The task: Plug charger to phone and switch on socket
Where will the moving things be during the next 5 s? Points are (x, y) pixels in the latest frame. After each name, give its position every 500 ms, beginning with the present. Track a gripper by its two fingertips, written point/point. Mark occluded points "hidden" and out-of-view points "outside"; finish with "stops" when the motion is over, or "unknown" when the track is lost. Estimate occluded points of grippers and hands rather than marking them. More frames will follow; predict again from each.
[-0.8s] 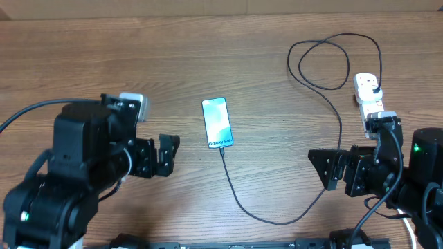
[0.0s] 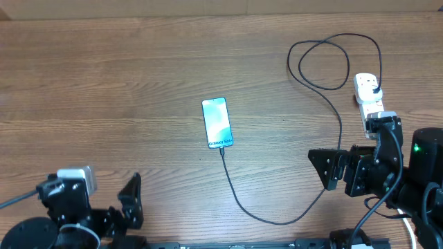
robot's left gripper: (94, 174)/(144, 175) (96, 138)/(143, 139) (110, 140)/(150, 142) (118, 138)/(153, 140) (121, 148)/(154, 144) stops
robot's right gripper: (312, 154)/(349, 150) (312, 155)/(349, 150) (312, 155)/(349, 150) (312, 155)/(349, 150) (312, 155)/(349, 150) (312, 155)/(349, 150) (314, 154)/(352, 150) (315, 133)/(354, 127) (304, 142)/(339, 131) (300, 146)/(334, 134) (299, 147)/(332, 136)

